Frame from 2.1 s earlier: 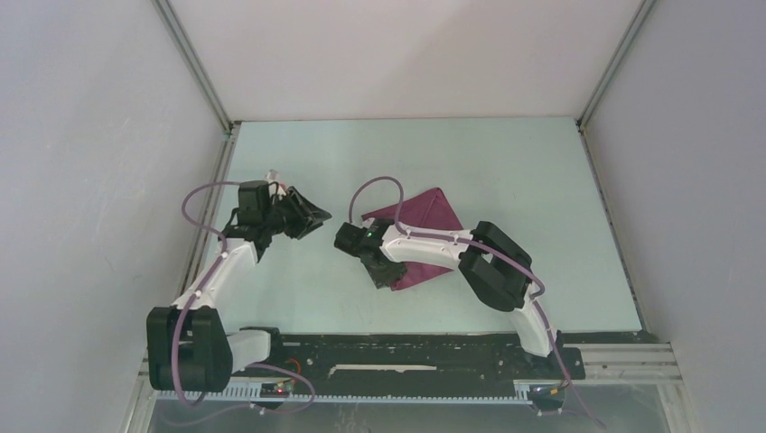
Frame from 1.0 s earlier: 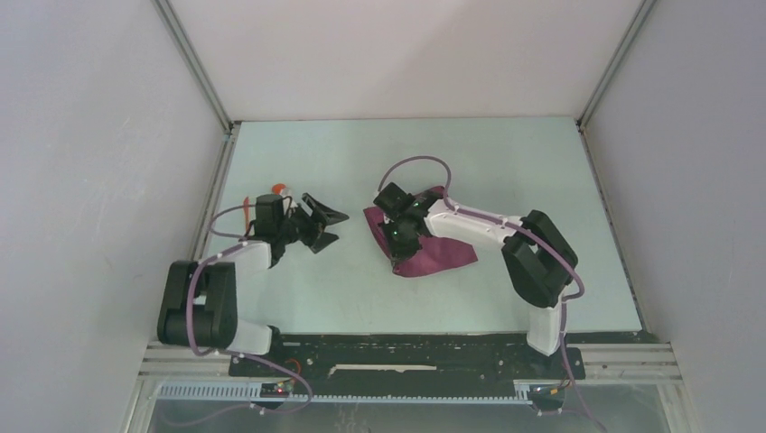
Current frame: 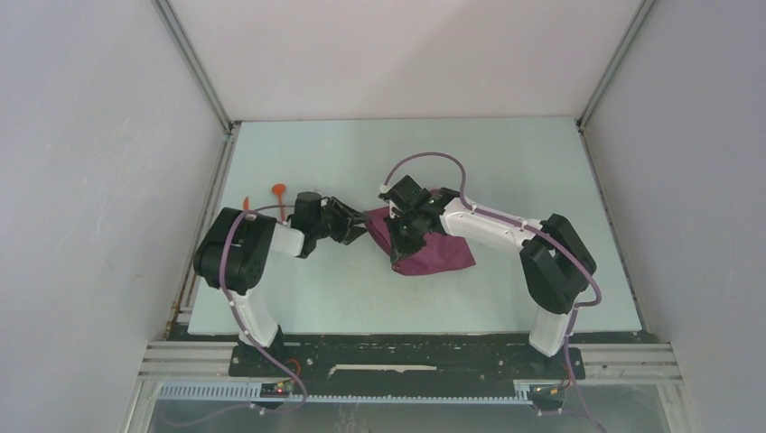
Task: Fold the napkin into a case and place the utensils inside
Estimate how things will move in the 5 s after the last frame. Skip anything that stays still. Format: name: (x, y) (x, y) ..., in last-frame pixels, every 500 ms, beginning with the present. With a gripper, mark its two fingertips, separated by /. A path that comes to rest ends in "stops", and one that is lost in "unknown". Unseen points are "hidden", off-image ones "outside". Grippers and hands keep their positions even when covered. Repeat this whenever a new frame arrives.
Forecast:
maroon cloth napkin: (419, 236) (419, 236) (404, 239) (311, 253) (345, 256) (363, 257) stops
robot's left gripper: (366, 229)/(371, 218) (368, 222)/(370, 218) (351, 213)/(351, 213) (292, 196)/(292, 196) (375, 222)/(375, 222) (391, 199)/(405, 193) (397, 269)/(413, 270) (406, 284)/(416, 287) (401, 288)/(411, 291) (410, 290)/(410, 290) (413, 288)/(413, 288)
robot's right gripper: (394, 260)/(394, 260) (395, 262)/(395, 262) (378, 272)/(378, 272) (317, 290)/(317, 290) (399, 284)/(399, 284) (413, 285)/(422, 288) (423, 290)/(428, 292) (419, 290)/(421, 291) stops

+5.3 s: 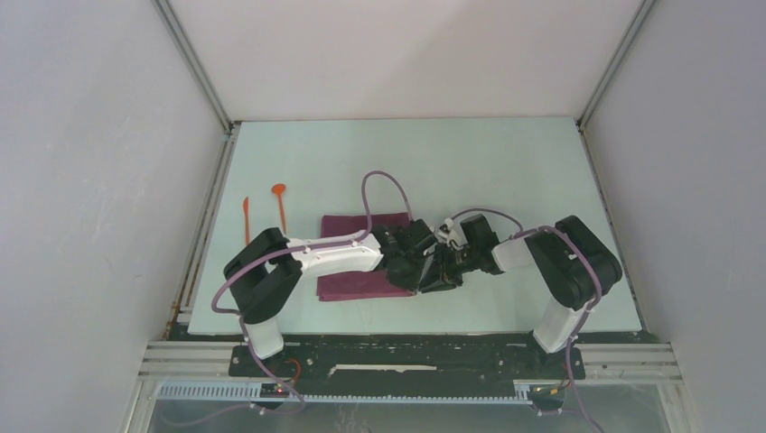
maroon cloth napkin: (365, 256) (365, 256) (376, 256) (396, 256) stops
robot's left gripper: (408, 289)/(414, 291) (378, 262)/(398, 267) (347, 256)/(368, 256) (359, 238)/(374, 231) (358, 225)/(369, 215) (354, 227)/(366, 216) (284, 185)/(304, 168) (238, 222)/(261, 200) (241, 229)/(264, 208) (246, 230)/(270, 209) (311, 251)/(325, 231)
robot's right gripper: (418, 287)/(421, 289) (407, 285)/(417, 290) (416, 287)/(416, 287) (446, 277)/(446, 277) (445, 268)/(460, 271) (433, 275)/(444, 277) (368, 270)/(400, 262) (352, 303)/(372, 295) (359, 305)/(374, 299) (373, 299)/(373, 299) (378, 289)/(378, 289)

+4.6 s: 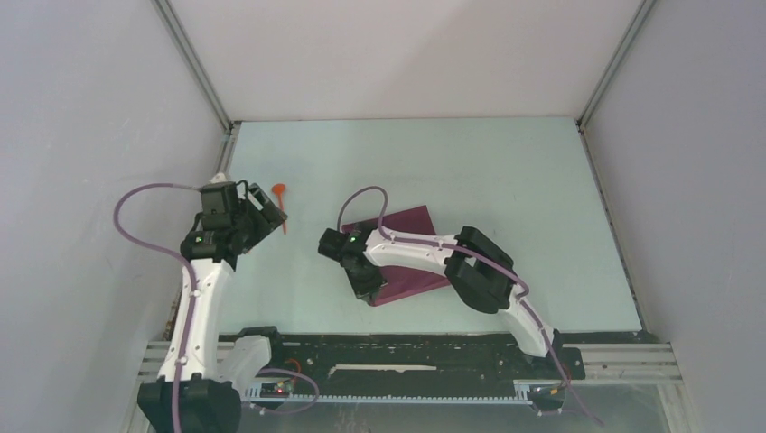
maroon cloth napkin: (397, 256) (397, 256) (397, 256) (397, 256) (397, 256) (397, 256) (399, 254) (403, 252) (407, 251) stops
robot's left gripper: (262, 234)/(284, 215) (318, 254)/(329, 233) (310, 236)/(322, 216) (301, 238)/(317, 220) (299, 241)/(317, 223) (299, 241)/(316, 224) (308, 244)/(323, 225) (338, 249)/(349, 229) (348, 234)/(354, 223) (362, 220)/(364, 217) (383, 213)/(385, 211)
robot's right gripper: (372, 298)/(372, 298) (382, 283)/(382, 283) (355, 294)/(371, 290) (356, 300)/(372, 293) (359, 306)/(376, 298) (371, 302)/(373, 301) (377, 297)/(377, 297) (389, 284)/(389, 284) (397, 277)/(397, 277) (405, 279)/(405, 279) (411, 283)/(411, 283)

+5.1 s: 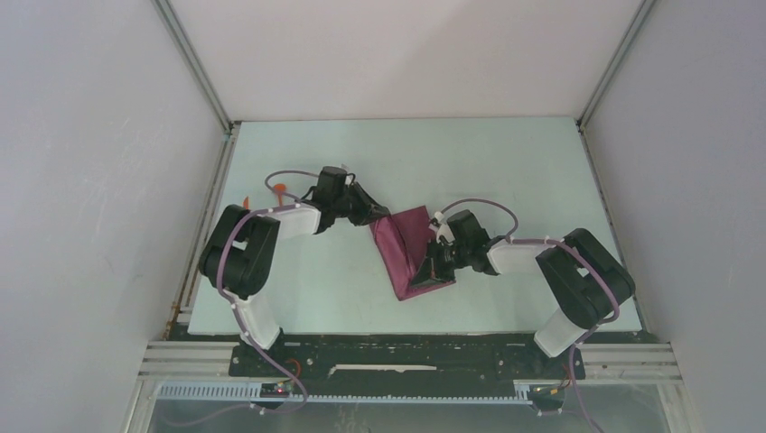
robot's left gripper: (387, 214)/(388, 212) (393, 217)/(394, 216) (395, 219)/(396, 218) (396, 221)/(396, 221) (398, 221)/(398, 221) (401, 223)/(401, 223) (396, 222)/(405, 214) (392, 205)/(392, 204) (393, 219)/(393, 219) stops
robot's right gripper: (412, 285)/(412, 285) (414, 287)/(414, 287) (414, 289)/(414, 289) (415, 280)/(432, 279) (391, 274)/(405, 274) (377, 261)/(388, 263) (376, 258)/(386, 261) (377, 254)/(386, 257) (373, 263)/(382, 266) (375, 265)/(385, 268) (382, 285)/(392, 287)

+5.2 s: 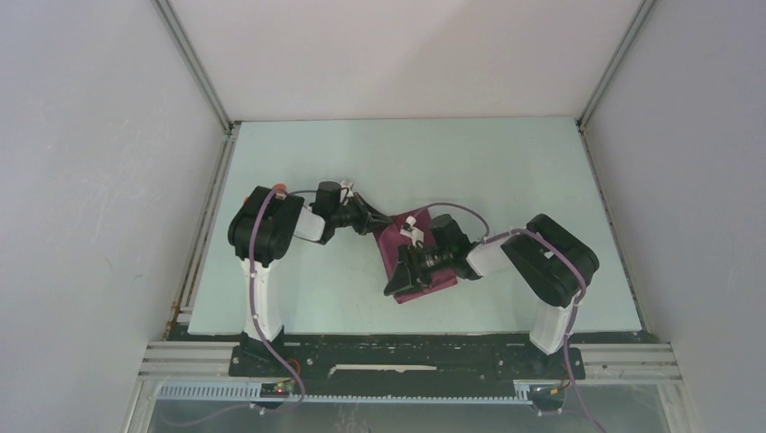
robot's left gripper: (392, 220)/(392, 220) (393, 220)/(393, 220) (389, 205)/(395, 193) (414, 258)/(431, 255) (427, 269)/(452, 278) (439, 276)/(456, 286) (442, 278)/(446, 281) (429, 279)/(429, 279) (429, 274)/(429, 274) stops
robot's right gripper: (384, 293)/(394, 294) (390, 297)/(399, 298) (444, 259)/(460, 265) (451, 271)/(463, 278) (445, 278)/(446, 278) (444, 279)/(444, 279) (443, 278)/(444, 278) (440, 259)/(456, 275) (431, 240)/(442, 255) (427, 235)/(436, 250) (428, 229)/(433, 238)

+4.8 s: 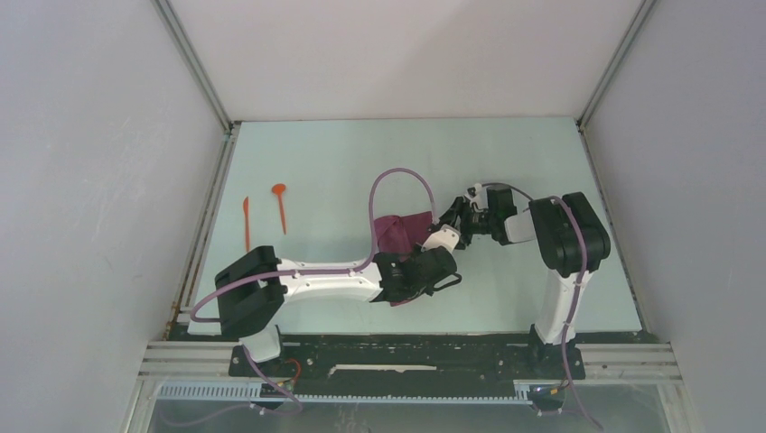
robot's left gripper: (427, 272)/(427, 272) (425, 274)/(425, 274) (418, 272)/(436, 282) (370, 266)/(386, 259) (395, 259)/(398, 256) (393, 264)/(397, 259) (370, 270)/(374, 265) (356, 268)/(358, 262) (353, 266)/(356, 260) (351, 266)/(355, 261) (348, 237)/(356, 231)
robot's right gripper: (427, 229)/(433, 240) (430, 230)/(431, 232) (430, 228)/(430, 228) (426, 227)/(426, 227) (412, 230)/(412, 230) (405, 232)/(405, 232) (398, 235)/(398, 235) (395, 238)/(395, 238) (388, 243)/(388, 243) (387, 243)/(389, 244) (375, 241)/(386, 245)

